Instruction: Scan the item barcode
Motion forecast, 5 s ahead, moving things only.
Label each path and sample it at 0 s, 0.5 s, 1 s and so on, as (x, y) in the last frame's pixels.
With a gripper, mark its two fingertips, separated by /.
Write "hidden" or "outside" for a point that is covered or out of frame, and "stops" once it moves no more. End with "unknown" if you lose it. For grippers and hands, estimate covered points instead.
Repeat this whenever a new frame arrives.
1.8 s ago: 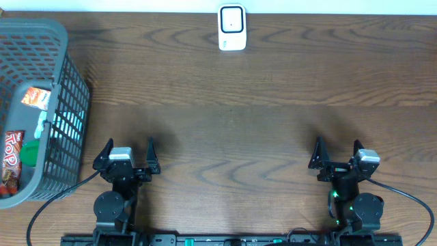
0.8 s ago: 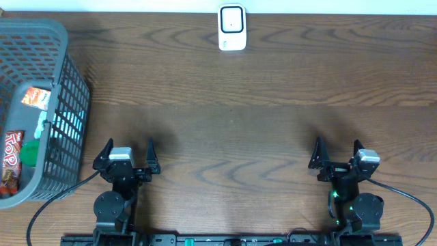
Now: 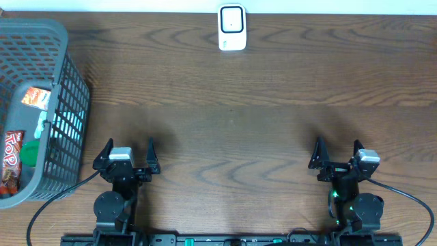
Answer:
robot's left gripper: (113, 140)/(150, 139) (113, 140)/(150, 139) (113, 140)/(150, 139) (113, 140)/(150, 139) (121, 144)/(156, 145) (123, 123)/(160, 124) (145, 125)/(177, 129) (136, 120)/(170, 120) (129, 117)/(164, 116) (108, 98)/(148, 95) (61, 107)/(101, 92)

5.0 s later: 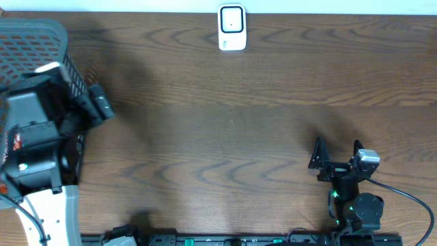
green-lidded jar: hidden hidden hidden (33, 153) (33, 153) hidden hidden hidden hidden (25, 127) (78, 98)
robot's left gripper: (61, 107)/(101, 92) (48, 108)/(84, 88) (13, 104)/(47, 77) outside/(15, 104) (23, 159)/(39, 126) (16, 169)/(35, 136) (21, 171)/(40, 139) (34, 175)/(52, 145) (41, 169)/(52, 149) (27, 154)/(37, 131) (31, 107)/(43, 82)

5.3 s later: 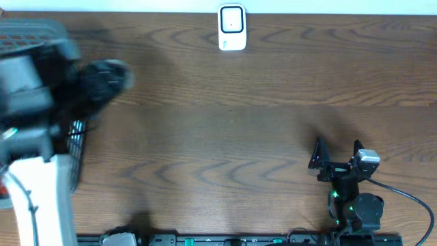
green-lidded jar: (117, 77) (156, 94) (194, 111) (210, 118) (210, 118) (210, 118) (210, 118) (210, 118) (210, 118) (210, 118) hidden
teal packet: (57, 124) (57, 124) (57, 124) (57, 124) (57, 124) (57, 124) (57, 124) (57, 124) (56, 126) (23, 107) (55, 99)
robot's left gripper: (117, 87)/(137, 72) (195, 110)/(216, 103) (202, 127)/(221, 117) (190, 120)/(219, 107) (85, 67)/(120, 42) outside/(12, 81) (30, 134)/(43, 101) (48, 144)/(60, 115) (58, 135)/(60, 129) (19, 119)/(20, 115) (75, 53)/(77, 50)

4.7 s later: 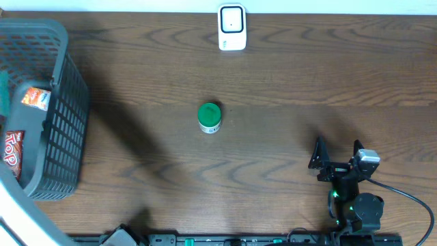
teal packet: (2, 94) (91, 103) (180, 113) (251, 120) stops
robot's left gripper: outside (179, 55)/(182, 53) (256, 106)/(259, 105) (241, 117)/(267, 113) (179, 44)/(220, 40) outside outside outside/(6, 127) outside/(25, 141) (3, 167)/(35, 149) outside/(23, 155)

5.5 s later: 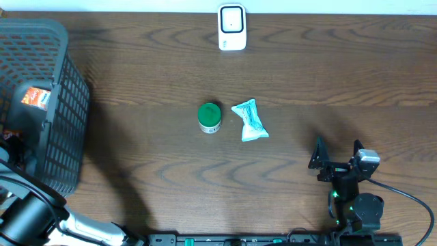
red candy bar: (10, 162) (20, 88) (46, 39) (131, 90) (182, 121) stops
robot's left gripper: (17, 159)/(18, 157) (8, 91)/(9, 90) (114, 62)/(115, 61) (182, 107)/(183, 106) (166, 112)/(194, 98) (65, 66)/(106, 48) outside/(1, 68) outside/(11, 85) (6, 120)/(25, 91) (20, 121)/(38, 94) (30, 115)/(48, 90)

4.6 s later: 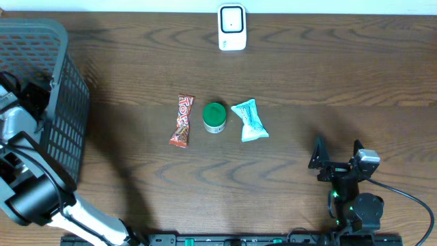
orange and white packet: hidden hidden hidden hidden (147, 63) (250, 100) (275, 118) (279, 126) stops
robot's left gripper: (22, 121)/(40, 94) (32, 113)/(48, 92) (41, 108)/(42, 106) outside (172, 78)/(176, 77) (270, 112)/(275, 113) (266, 124)/(284, 123) (260, 98)/(290, 103) (139, 21)/(192, 31) (23, 54)/(95, 48) outside/(36, 63)

